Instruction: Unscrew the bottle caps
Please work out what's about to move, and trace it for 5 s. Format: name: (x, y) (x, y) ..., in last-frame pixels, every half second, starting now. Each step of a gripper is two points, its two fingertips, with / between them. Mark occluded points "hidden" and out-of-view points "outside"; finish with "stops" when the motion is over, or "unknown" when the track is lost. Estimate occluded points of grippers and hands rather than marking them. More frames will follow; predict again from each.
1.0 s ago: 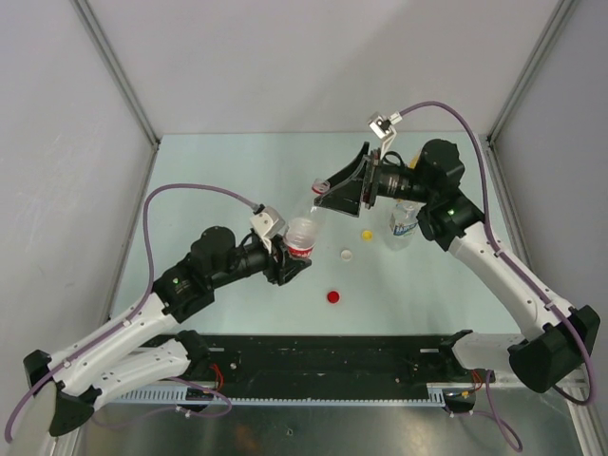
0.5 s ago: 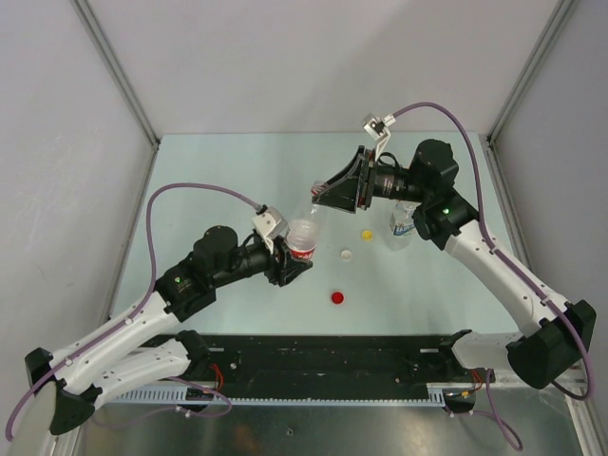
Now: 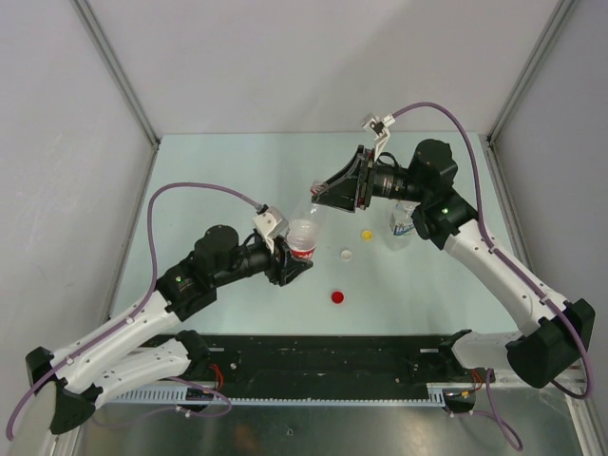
clear bottle with red label: (306, 227) (307, 230) (308, 234) (319, 236) (341, 215) (352, 200) (351, 192) (353, 183) (354, 176) (347, 176) (344, 178)
robot's left gripper: (301, 248)/(313, 263) (301, 249)/(313, 263) (302, 250)/(313, 265) (291, 229)/(314, 256) (275, 218)/(301, 245) (287, 220)/(312, 247) (298, 229)/(323, 251) (281, 223)/(307, 232) (274, 217)/(298, 223) stops
robot's right gripper: (312, 197)/(314, 191) (309, 203)/(312, 192) (309, 197)/(310, 192) (319, 201)/(323, 196) (343, 184)/(351, 178) (357, 172)/(367, 166) (356, 161)/(366, 157) (360, 152)/(370, 150) (359, 145)/(369, 144) (345, 153)/(354, 150) (330, 160)/(359, 154)

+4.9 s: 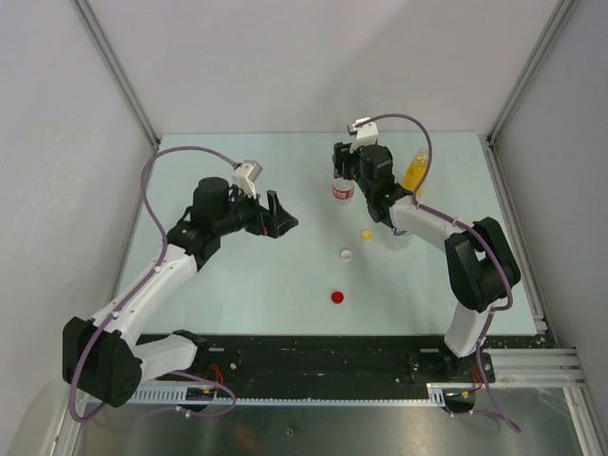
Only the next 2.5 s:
robot's left gripper: (273, 214)/(297, 221) (273, 214)/(297, 221) (272, 218)/(296, 224) (264, 224)/(289, 229) (247, 235)/(275, 235) (237, 233)/(267, 231)
robot's right gripper: (336, 156)/(355, 152) (331, 144)/(362, 140) (337, 134)/(366, 132) (346, 153)/(373, 152) (385, 170)/(417, 167) (412, 178)/(448, 179)

